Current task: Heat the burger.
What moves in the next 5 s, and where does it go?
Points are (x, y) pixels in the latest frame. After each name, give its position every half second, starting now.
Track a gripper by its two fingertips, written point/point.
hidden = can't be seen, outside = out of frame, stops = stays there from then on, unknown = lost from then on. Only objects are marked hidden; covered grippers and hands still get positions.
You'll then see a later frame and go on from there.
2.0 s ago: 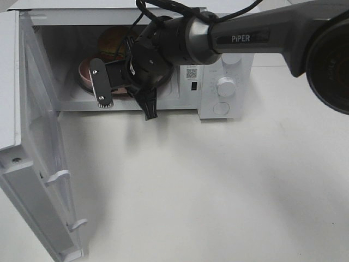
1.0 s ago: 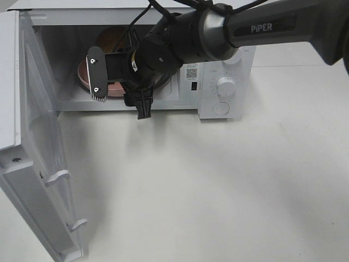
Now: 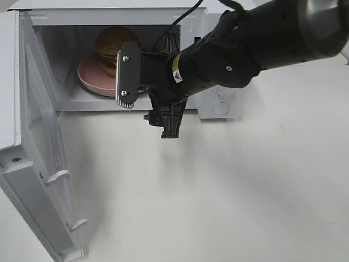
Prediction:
right gripper: (147, 117)/(149, 64) (193, 134)/(207, 80) (250, 157)/(279, 92) outside outside outside outside outside outside outside outside

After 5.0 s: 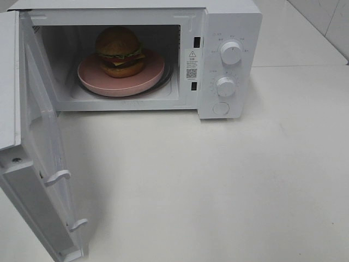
white microwave door: (36, 131) (36, 131) (36, 131) (36, 131) (36, 131) (36, 131) (43, 128) (56, 122) (68, 117) (90, 105) (101, 96)
left gripper: outside outside outside outside outside outside outside outside (37, 103)/(40, 108) (64, 96)/(67, 101) (98, 93)/(101, 98)

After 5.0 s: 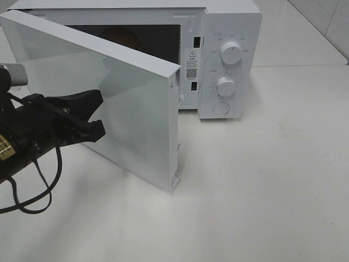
white microwave door: (101, 96) (110, 85) (113, 76) (113, 71) (113, 67) stops
left gripper: (98, 93)/(101, 98) (122, 77)/(125, 81) (138, 56)/(142, 60) (156, 54)/(160, 57) (176, 54)/(180, 57) (170, 80)/(174, 82) (163, 105)/(167, 108) (151, 128)/(164, 152) (95, 149)/(139, 176) (25, 137)/(81, 153) outside

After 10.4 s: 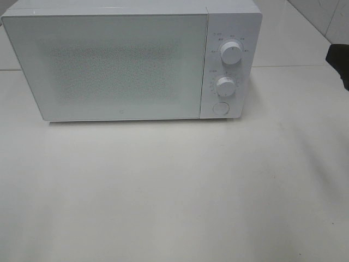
right gripper: (328, 53)/(348, 53) (298, 66)/(339, 66) (269, 86)/(313, 88) (245, 95)/(287, 96) (226, 96)/(260, 97) (214, 87)/(248, 88) (209, 81)/(244, 82) (208, 84)/(242, 85) (212, 86)/(237, 86) (216, 85)/(234, 88) (217, 82)/(233, 90)

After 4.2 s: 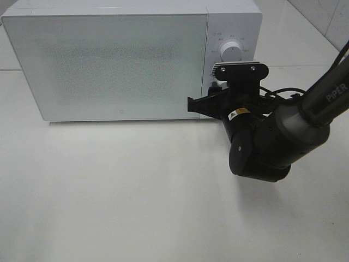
right gripper: (215, 86)/(235, 86) (216, 84)/(234, 89) (218, 81)/(233, 92) (221, 79)/(230, 94) (224, 78)/(225, 95) (225, 77)/(224, 97) (225, 76)/(225, 98) (226, 77)/(227, 102) (228, 86)/(230, 119) (222, 116)/(226, 137) (239, 161)/(244, 175)

